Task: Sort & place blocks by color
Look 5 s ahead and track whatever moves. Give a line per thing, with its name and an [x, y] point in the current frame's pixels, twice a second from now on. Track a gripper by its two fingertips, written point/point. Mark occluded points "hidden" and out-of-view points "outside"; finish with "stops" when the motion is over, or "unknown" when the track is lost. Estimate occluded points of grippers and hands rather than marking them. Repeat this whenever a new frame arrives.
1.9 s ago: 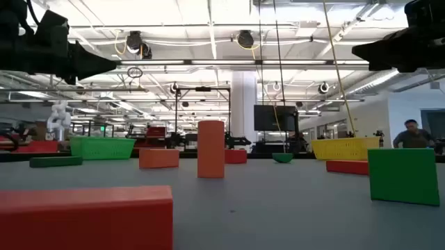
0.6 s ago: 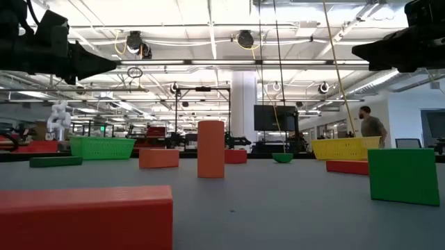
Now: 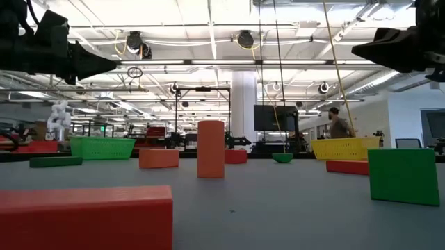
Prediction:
robot's left gripper: [117, 67]/[117, 65] [116, 62]/[117, 60] [116, 62]/[117, 59] [116, 59]/[117, 57] [121, 53]/[125, 40] [148, 53]/[161, 46] [166, 57]/[179, 49] [166, 56]/[179, 48] [163, 63]/[176, 56] [164, 62]/[176, 54] [165, 60]/[177, 53]
robot's right gripper: [355, 62]/[355, 62] [357, 61]/[357, 61] [355, 59]/[355, 59] [342, 60]/[340, 68] [318, 72]/[327, 76] [358, 127]/[368, 124] [359, 143]/[372, 139] [303, 140]/[317, 141] [330, 155]/[345, 156] [372, 154]/[389, 152] [394, 173]/[404, 169]

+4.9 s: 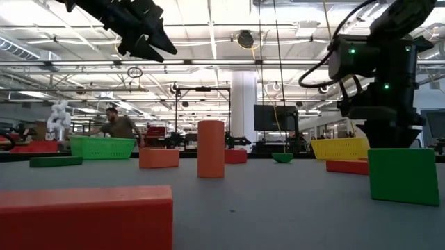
flat orange block: hidden hidden [323, 123] [338, 125] hidden hidden hidden hidden hidden hidden hidden
robot's left gripper: [164, 61]/[177, 53] [165, 59]/[178, 51] [165, 60]/[177, 52] [165, 61]/[177, 53] [160, 78]/[174, 76] [160, 109]/[172, 112] [161, 136]/[168, 140] [152, 142]/[157, 145] [151, 157]/[156, 162] [159, 157]/[162, 161] [151, 147]/[154, 148]
robot's right gripper: [390, 172]/[402, 168] [350, 149]/[353, 147] [326, 126]/[330, 124] [340, 129]/[344, 126] [338, 131]/[350, 125] [330, 131]/[346, 127] [296, 119]/[310, 121] [282, 109]/[295, 113] [279, 107]/[292, 110] stops

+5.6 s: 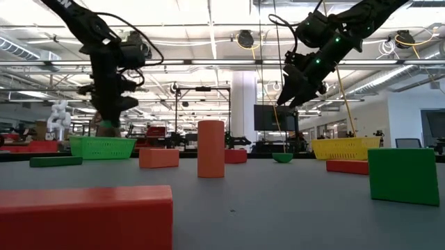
long flat green block: [56, 162] [56, 162] [56, 162] [56, 162] [56, 162] [56, 162] [64, 153] [102, 123] [107, 122] hidden hidden
robot's left gripper: [109, 123]/[115, 126] [100, 123]/[115, 130] [98, 129]/[114, 134] [84, 129]/[100, 133] [59, 153]/[78, 156] [48, 160]/[66, 165] [71, 155]/[75, 156] [114, 116]/[118, 118] [107, 117]/[113, 119] [119, 116]/[134, 118] [179, 92]/[190, 87]
robot's right gripper: [279, 105]/[291, 108] [278, 104]/[290, 108] [278, 104]/[291, 108] [280, 106]/[292, 109] [279, 105]/[291, 108] [279, 105]/[291, 108] [279, 105]/[291, 108] [279, 105]/[290, 108] [279, 105]/[290, 108] [280, 112]/[293, 116] [280, 134]/[284, 134]

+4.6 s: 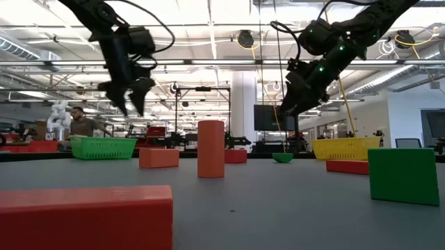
green half-round block: [282, 158] [282, 158] [282, 157] [282, 157] [282, 156] [281, 155] [274, 135] [258, 89] [241, 42] stops
robot's left gripper: [132, 114]/[146, 115] [185, 87]/[195, 81] [191, 85]/[200, 79] [191, 88]/[200, 82] [191, 88]/[200, 82] [191, 88]/[200, 82] [191, 88]/[200, 82] [215, 57]/[218, 43] [231, 59]/[234, 48] [233, 45]/[242, 50] [232, 43]/[244, 53]
robot's right gripper: [280, 113]/[292, 116] [280, 140]/[284, 140] [276, 153]/[285, 155] [275, 157]/[285, 159] [280, 157]/[287, 158] [282, 156]/[284, 156] [274, 137]/[276, 138] [247, 57]/[247, 59] [241, 40]/[241, 43] stops

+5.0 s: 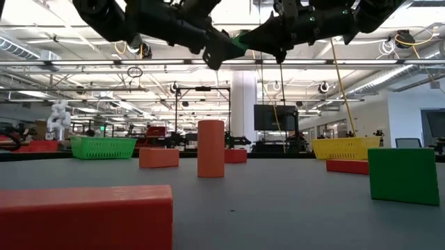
green half-round block: [241, 42] [242, 45] [242, 48] [235, 117] [208, 153] [202, 160] [202, 160] [202, 160] [204, 160] [190, 130] [151, 125]
robot's left gripper: [232, 43]/[244, 53] [235, 42]/[245, 49] [238, 43]/[238, 44] [237, 46]/[240, 48] [222, 68]/[230, 77] [209, 78]/[205, 75] [203, 128]/[192, 127] [212, 150]/[201, 153] [213, 154]/[209, 156] [191, 121]/[190, 123] [136, 114]/[138, 116]
robot's right gripper: [241, 41]/[241, 44] [241, 42]/[242, 45] [242, 46]/[243, 49] [242, 46]/[242, 46] [245, 59]/[246, 60] [251, 57]/[253, 64] [258, 49]/[260, 57] [258, 50]/[260, 57] [258, 52]/[261, 59] stops

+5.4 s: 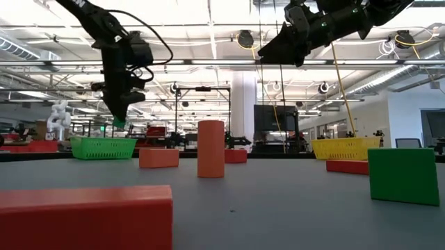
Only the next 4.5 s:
orange rectangular block: [159, 158] [159, 158] [159, 158] [159, 158] [160, 158] [154, 150] [120, 109] hidden hidden hidden
robot's left gripper: [119, 120]/[122, 122] [124, 120]/[137, 123] [148, 117]/[160, 113] [157, 132]/[172, 130] [156, 153]/[172, 153] [160, 156]/[167, 157] [142, 119]/[148, 116] outside outside outside
robot's right gripper: [259, 54]/[262, 61] [259, 54]/[262, 61] [260, 56]/[262, 63] [259, 55]/[262, 62] [259, 55]/[262, 62] [261, 58]/[264, 66] [262, 60]/[265, 68] [264, 57]/[266, 68] [264, 52]/[265, 64] [270, 67]/[272, 78]

